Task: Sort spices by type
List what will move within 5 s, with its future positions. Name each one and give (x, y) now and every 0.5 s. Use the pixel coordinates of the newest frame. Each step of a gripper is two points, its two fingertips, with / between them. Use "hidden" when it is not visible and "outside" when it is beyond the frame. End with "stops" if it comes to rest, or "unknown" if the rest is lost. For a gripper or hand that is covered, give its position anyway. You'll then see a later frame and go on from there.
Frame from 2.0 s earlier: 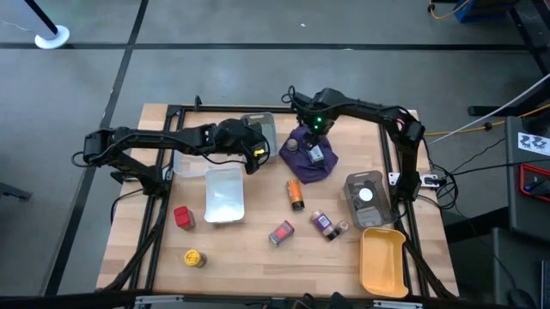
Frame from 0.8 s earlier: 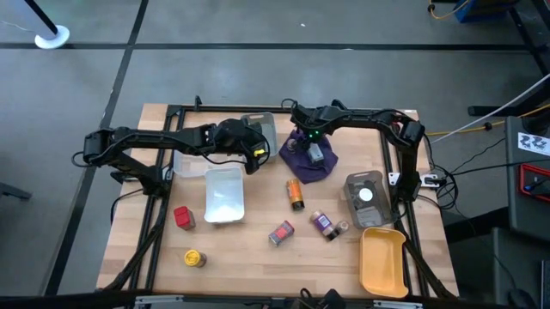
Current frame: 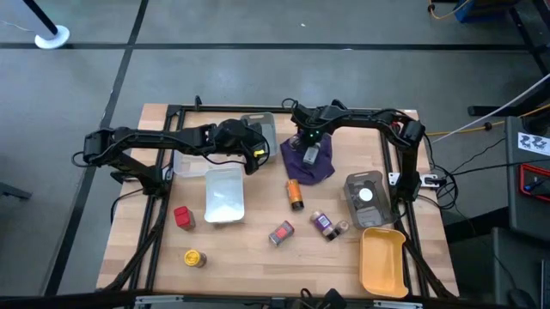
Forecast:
robot's right gripper: (308, 141)/(310, 140) (310, 142)/(318, 136) (321, 147)/(320, 137) (318, 143)/(322, 134) (313, 144)/(323, 142) (311, 140)/(322, 141) (312, 144)/(322, 146) (310, 147)/(319, 149) (307, 144)/(317, 147) (311, 149)/(321, 151) (313, 152)/(324, 154)

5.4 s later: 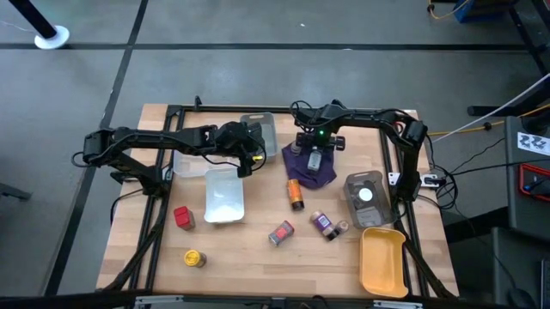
white-capped gray spice bottle: (315, 159) (317, 156) (319, 155) (320, 156) (320, 156) (319, 152) (318, 148) (306, 127) (278, 103) (288, 97) (311, 107)
robot's left gripper: (261, 145)/(262, 158) (261, 145)/(262, 158) (261, 145)/(262, 158) (261, 145)/(262, 158) (261, 145)/(262, 158) (261, 145)/(262, 158) (261, 145)/(262, 158) (261, 140)/(263, 153) (251, 127)/(253, 141) (250, 128)/(253, 141) (261, 131)/(265, 144)
robot's right gripper: (315, 153)/(324, 154) (314, 151)/(323, 151) (315, 143)/(320, 143) (316, 145)/(321, 144) (313, 147)/(325, 145) (314, 151)/(324, 149) (312, 145)/(321, 142) (298, 121)/(307, 116) (266, 98)/(272, 91) (274, 88)/(278, 79) (302, 109)/(305, 96)

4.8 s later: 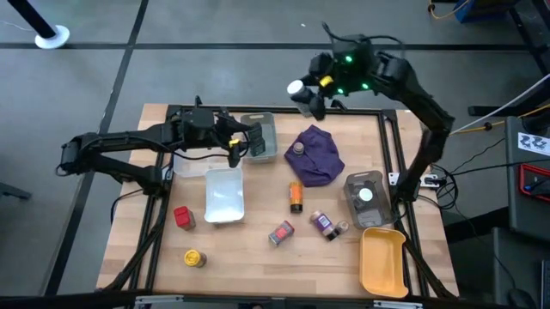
white-capped gray spice bottle: (301, 97) (322, 123) (340, 149) (322, 156) (303, 163) (302, 165) (300, 167) (298, 165) (297, 164) (295, 168) (290, 176)
robot's left gripper: (254, 129)/(257, 142) (269, 138)/(272, 151) (285, 148)/(287, 161) (287, 154)/(289, 167) (288, 158)/(288, 172) (290, 160)/(289, 174) (293, 157)/(293, 172) (295, 161)/(295, 176) (296, 165)/(296, 178) (296, 168)/(296, 179) (285, 177)/(285, 187)
robot's right gripper: (292, 97)/(295, 86) (326, 121)/(331, 106) (333, 147)/(341, 136) (304, 167)/(310, 156) (300, 163)/(302, 150) (301, 164)/(302, 151) (297, 167)/(298, 153) (294, 165)/(295, 151) (293, 164)/(295, 151) (292, 167)/(293, 152) (292, 180)/(293, 163)

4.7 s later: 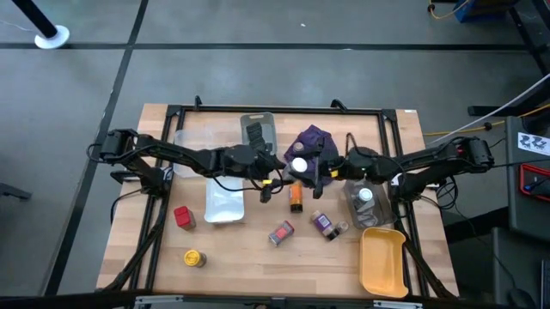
white-capped gray spice bottle: (295, 170) (286, 180) (288, 186) (287, 185) (292, 185) (296, 185) (301, 185) (335, 178) (357, 183) (358, 186) (358, 188)
robot's left gripper: (293, 171)/(293, 182) (284, 179)/(284, 190) (283, 184)/(281, 195) stops
robot's right gripper: (288, 170)/(290, 154) (297, 179)/(297, 161) (293, 190)/(291, 173) (295, 194)/(293, 177) (290, 194)/(288, 177) (287, 190)/(286, 178) (303, 189)/(303, 177) (334, 181)/(336, 170) (357, 175)/(360, 163) (358, 179)/(363, 169) (356, 183)/(360, 173)

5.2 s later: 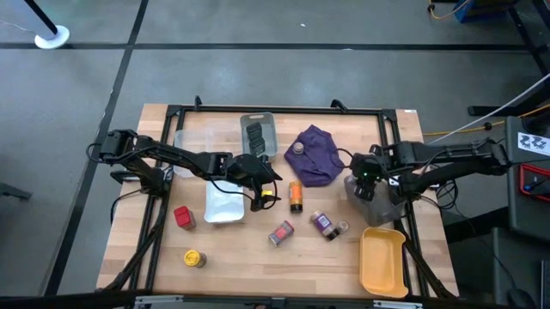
dark translucent bin: (374, 197) (365, 193) stops
robot's left gripper: (282, 180)/(281, 199) (282, 180)/(281, 199) (282, 180)/(281, 199) (282, 180)/(281, 199) (282, 180)/(281, 199) (282, 171)/(283, 189) (281, 154)/(284, 171) stops
robot's right gripper: (356, 181)/(360, 171) (355, 176)/(360, 166) (350, 180)/(355, 170) (348, 185)/(349, 172) (347, 184)/(348, 170) (322, 162)/(327, 148) (301, 150)/(307, 138) (295, 147)/(303, 137) (294, 149)/(301, 140) (297, 149)/(301, 144) (301, 152)/(305, 147)

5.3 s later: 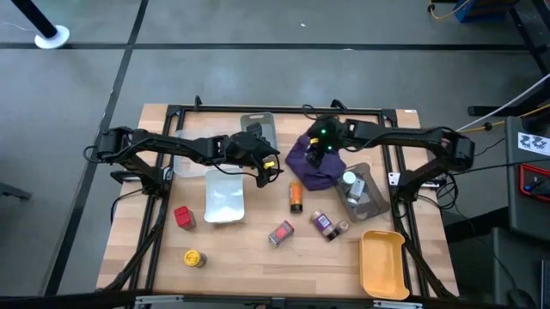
small silver-lidded spice jar: (309, 152) (323, 169) (346, 197) (364, 225) (376, 247) (378, 253) hidden hidden hidden hidden hidden
robot's right gripper: (306, 151)/(310, 145) (319, 163)/(322, 157) (339, 197)/(341, 191) (361, 225)/(362, 218) (374, 244)/(377, 237) (372, 247)/(377, 240) (371, 234)/(376, 227) (372, 235)/(378, 228) (378, 242)/(387, 230) (383, 243)/(391, 230) (362, 242)/(367, 226)

